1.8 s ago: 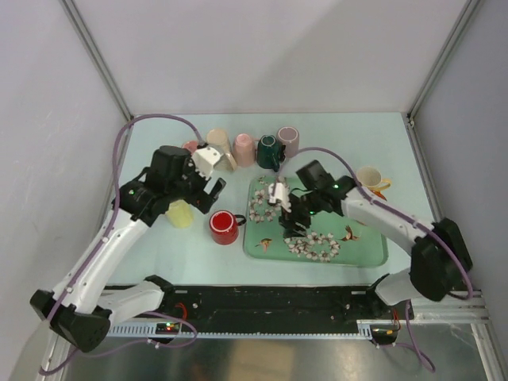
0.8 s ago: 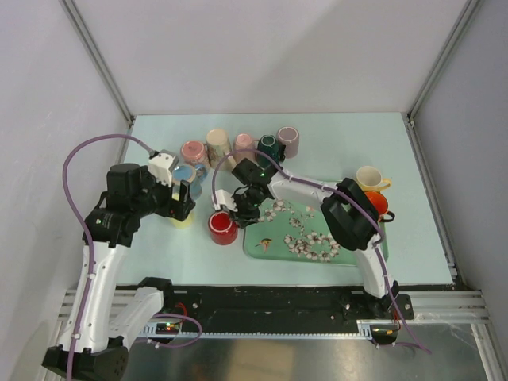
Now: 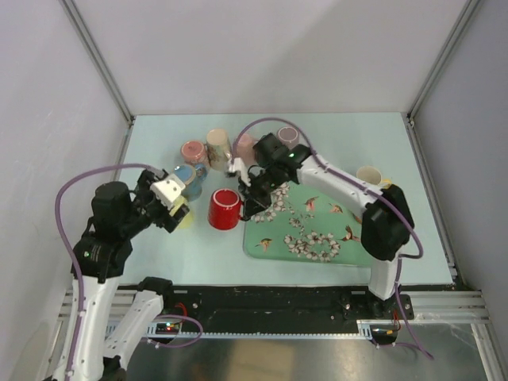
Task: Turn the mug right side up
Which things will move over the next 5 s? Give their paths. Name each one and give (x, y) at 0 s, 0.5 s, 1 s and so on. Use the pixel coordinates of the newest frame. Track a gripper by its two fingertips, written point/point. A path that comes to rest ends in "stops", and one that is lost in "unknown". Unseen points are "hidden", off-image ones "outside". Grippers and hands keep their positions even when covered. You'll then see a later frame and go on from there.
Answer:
red mug: (225, 210) (233, 198) (240, 187) (234, 197) (246, 216) (254, 221) (257, 223) (304, 229) (329, 234) (347, 239) (361, 242)
robot's left gripper: (166, 183)/(188, 205) (207, 180)/(214, 206) (230, 171)/(233, 181) (228, 181)/(228, 183) (239, 210)/(240, 212) (247, 212)/(248, 213) (245, 202)/(251, 213) (234, 191)/(247, 207) stops
robot's right gripper: (244, 216)/(244, 214) (256, 205)/(256, 204) (252, 200)/(252, 200) (266, 183)/(269, 177) (284, 228)/(284, 205) (275, 227)/(274, 209) (277, 224)/(277, 221) (323, 235)/(323, 232) (360, 251)/(361, 248) (376, 254)/(378, 252) (379, 252)/(380, 249)

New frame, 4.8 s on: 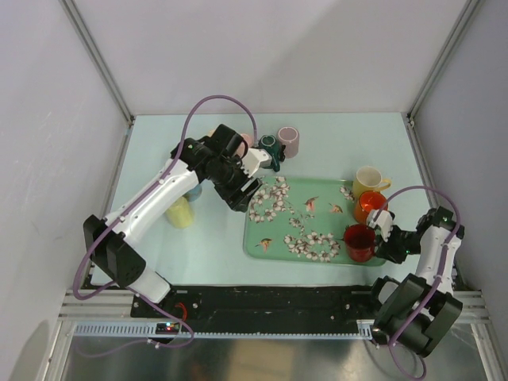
red mug: (360, 242) (365, 241) (371, 240) (375, 240) stops
robot's left gripper: (234, 194)/(246, 210) (234, 195)/(246, 210) (235, 195)/(247, 210) (234, 195)/(246, 210) (184, 175)/(208, 191) (165, 167)/(192, 174) (165, 180)/(190, 181) (171, 171)/(196, 172) (174, 172)/(195, 173) (174, 182)/(200, 186) (158, 211)/(183, 209)
robot's right gripper: (377, 253)/(378, 251) (382, 252)/(383, 249) (389, 249)/(390, 247) (398, 255)/(404, 245) (404, 225)/(421, 205) (335, 217)/(348, 197) (329, 220)/(342, 202) (330, 224)/(344, 207) stops

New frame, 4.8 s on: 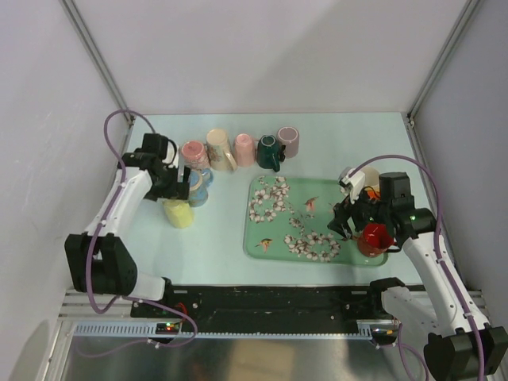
pale yellow mug: (179, 211) (180, 212) (182, 213) (194, 220) (213, 228) (219, 230) (220, 230) (220, 231) (222, 235) stops
robot's left gripper: (158, 200)/(185, 201) (165, 213)/(189, 210) (169, 210)/(188, 208) (176, 219)/(195, 219) (205, 225)/(219, 236) (210, 208)/(219, 230) (208, 213)/(228, 228) (210, 219)/(225, 231) (219, 220)/(220, 243) (210, 191)/(218, 220) (155, 176)/(184, 193)
robot's right gripper: (328, 225)/(342, 209) (327, 225)/(341, 209) (328, 225)/(341, 209) (327, 227)/(340, 211) (327, 227)/(340, 211) (327, 229)/(339, 212) (327, 231)/(339, 215) (325, 234)/(337, 216) (313, 243)/(318, 223) (289, 247)/(289, 225) (250, 223)/(244, 202)

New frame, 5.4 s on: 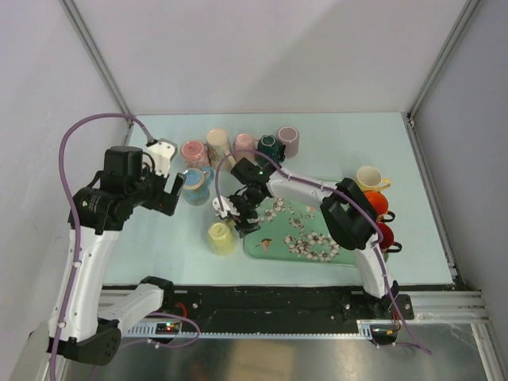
pale yellow mug: (222, 237) (222, 243) (224, 238) (229, 218) (238, 191) (248, 176) (255, 172) (240, 197) (252, 212) (266, 210) (291, 206)
robot's left gripper: (146, 186)/(176, 199) (154, 186)/(183, 200) (156, 186)/(184, 200) (158, 186)/(185, 200) (177, 172)/(196, 201) (224, 170)/(232, 196) (246, 165)/(246, 166) (235, 181)/(235, 182) (247, 203)/(247, 204) (250, 203)/(251, 205) (238, 177)/(255, 201)
robot's right gripper: (241, 236)/(229, 218) (260, 255)/(249, 238) (239, 249)/(236, 233) (240, 244)/(239, 241) (252, 209)/(252, 207) (257, 198)/(257, 199) (264, 191)/(263, 194) (292, 179)/(299, 168) (286, 225)/(287, 204) (271, 212)/(271, 209) (305, 227)/(305, 224)

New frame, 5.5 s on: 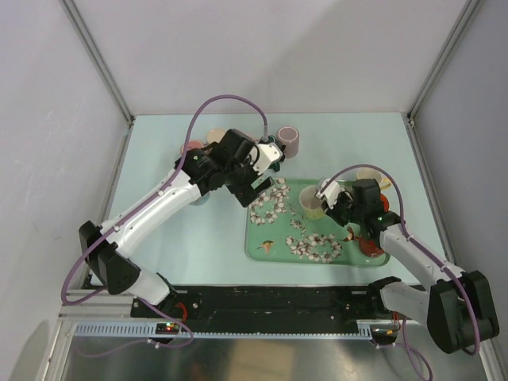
pale yellow mug: (314, 202) (321, 192) (324, 185) (326, 183) (328, 182) (331, 182) stops
robot's left gripper: (237, 173)/(254, 196) (239, 174)/(256, 197) (239, 174)/(256, 198) (239, 174)/(256, 198) (239, 175)/(256, 198) (237, 174)/(255, 197) (198, 153)/(223, 165) (195, 143)/(217, 151) (187, 162)/(209, 169) (187, 174)/(208, 181) (187, 181)/(205, 188)
robot's right gripper: (325, 210)/(327, 208) (334, 200)/(336, 197) (336, 194)/(338, 191) (338, 191)/(340, 189) (337, 194)/(344, 187) (334, 197)/(350, 180) (323, 196)/(343, 173) (319, 209)/(335, 187) (322, 207)/(339, 187) (318, 212)/(334, 192) (317, 212)/(332, 192)

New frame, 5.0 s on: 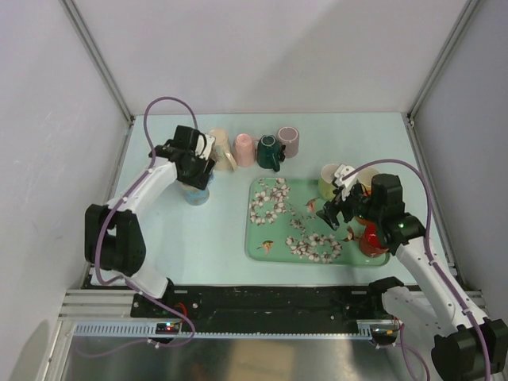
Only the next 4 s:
blue mug: (196, 186) (185, 189) (179, 187) (176, 187) (181, 192) (193, 205) (206, 221) (211, 228) (211, 230)
robot's left gripper: (187, 181)/(205, 188) (189, 199)/(208, 209) (174, 186)/(197, 195) (153, 166)/(181, 170) (169, 178)/(192, 179) (200, 201)/(218, 215) (202, 184)/(221, 205) (158, 189)/(186, 201) (142, 200)/(173, 206)
robot's right gripper: (317, 212)/(332, 192) (314, 214)/(329, 193) (314, 214)/(329, 193) (318, 212)/(334, 193) (321, 211)/(338, 193) (312, 220)/(326, 200) (289, 242)/(293, 216) (240, 219)/(236, 192) (231, 223)/(217, 203)

